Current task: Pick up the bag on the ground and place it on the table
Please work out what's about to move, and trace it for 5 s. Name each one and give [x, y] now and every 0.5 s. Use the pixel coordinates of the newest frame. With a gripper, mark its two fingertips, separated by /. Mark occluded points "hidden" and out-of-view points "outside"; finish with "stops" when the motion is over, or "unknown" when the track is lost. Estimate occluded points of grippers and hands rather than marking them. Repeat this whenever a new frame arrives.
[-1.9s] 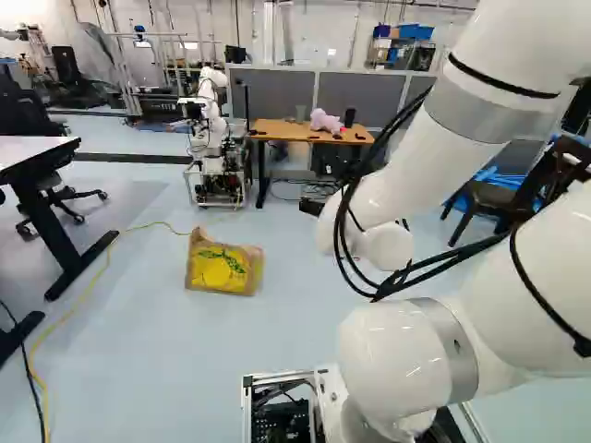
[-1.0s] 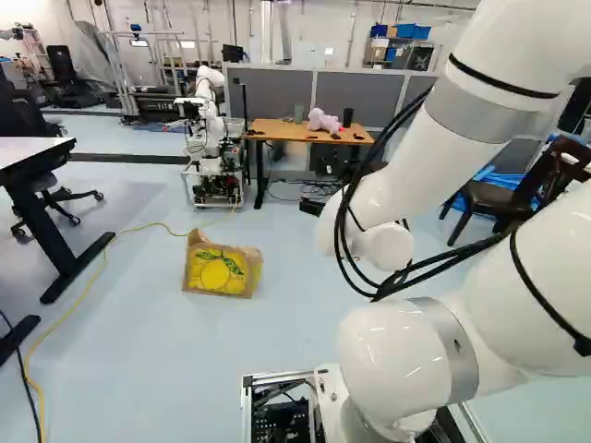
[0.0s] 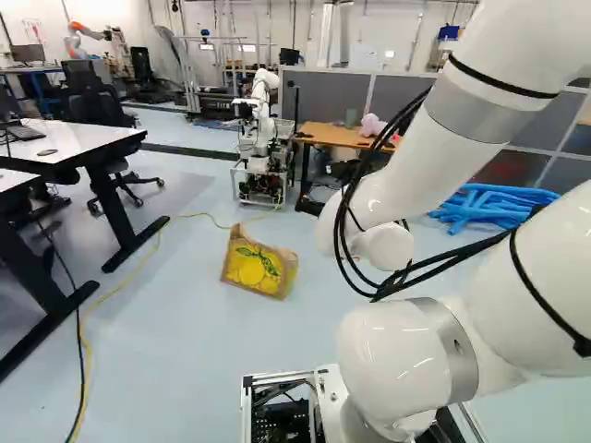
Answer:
brown tote bag with yellow lemon print: [260, 265] [277, 270] [284, 280] [285, 292] [286, 298] stops
robot's right gripper: [306, 199]/[346, 197] [306, 199]/[346, 197] [306, 199]/[346, 197] [306, 199]/[346, 197] [305, 198]/[345, 196] [303, 198]/[342, 196] [298, 204]/[335, 200] [293, 213]/[328, 208] [289, 223]/[322, 217] [283, 234]/[315, 226] [279, 244]/[308, 234]

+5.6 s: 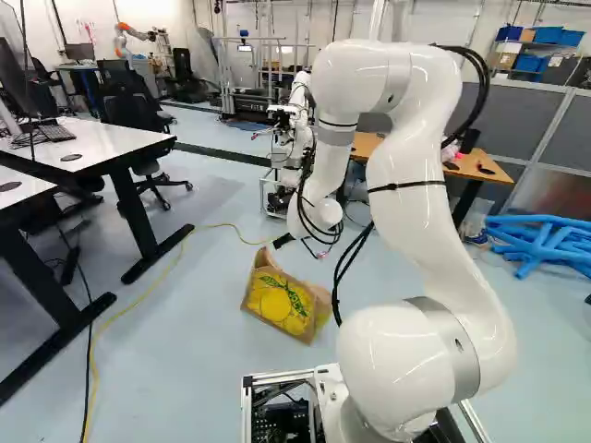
robot's right gripper: [276, 246]/[304, 236] [276, 250]/[302, 240] [277, 261]/[303, 250] [277, 267]/[303, 256] [277, 270]/[302, 260] [277, 274]/[301, 264] [277, 277]/[301, 267] [278, 282]/[300, 271] [279, 289]/[298, 273] [281, 297]/[296, 276] [282, 300]/[295, 281]

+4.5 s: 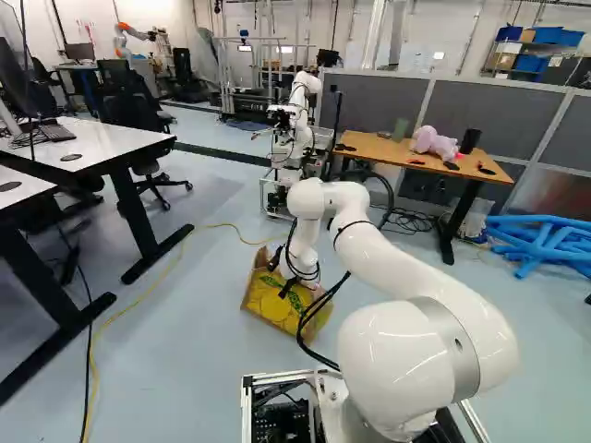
brown tote bag with yellow lemon print: [286, 298] [286, 298] [288, 295] [289, 292] [290, 288] [291, 282] [292, 277] [295, 269] [298, 263] [302, 262] [306, 262]
robot's right gripper: [281, 297]/[296, 276] [282, 300]/[295, 281] [286, 294]/[290, 288] [288, 291]/[289, 290] [288, 286]/[289, 285] [289, 280]/[290, 279] [291, 274]/[292, 273] [293, 266]/[294, 265] [297, 259]/[298, 258] [302, 256]/[302, 255] [306, 256]/[307, 255]

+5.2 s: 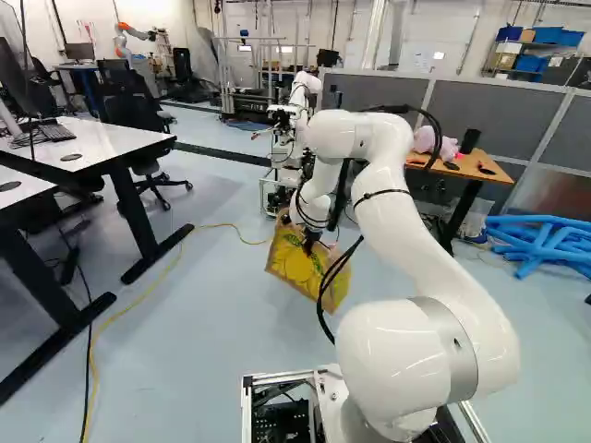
brown tote bag with yellow lemon print: [307, 262] [312, 266] [315, 268] [317, 264] [319, 260] [321, 257] [324, 254] [326, 252] [328, 249] [329, 246] [331, 240]
robot's right gripper: [307, 257]/[308, 256] [310, 260]/[311, 260] [313, 260]/[313, 260] [314, 257]/[315, 257] [316, 252]/[316, 252] [317, 248]/[318, 247] [319, 245]/[320, 244] [322, 242]/[323, 242] [323, 240]/[324, 239] [323, 236]/[324, 235] [323, 231]/[324, 230]

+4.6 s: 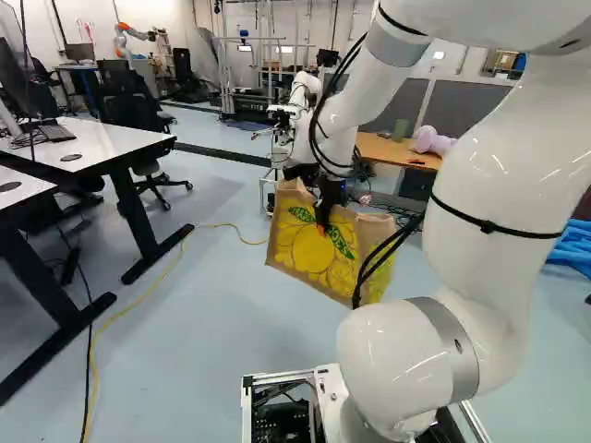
brown tote bag with yellow lemon print: [330, 245] [331, 239] [332, 231] [330, 218] [329, 205] [331, 195] [332, 184] stops
robot's right gripper: [323, 235]/[324, 234] [323, 230]/[324, 229] [323, 222]/[324, 221] [320, 207]/[321, 206] [318, 194]/[319, 193] [319, 183]/[320, 182] [321, 171]/[322, 171] stops

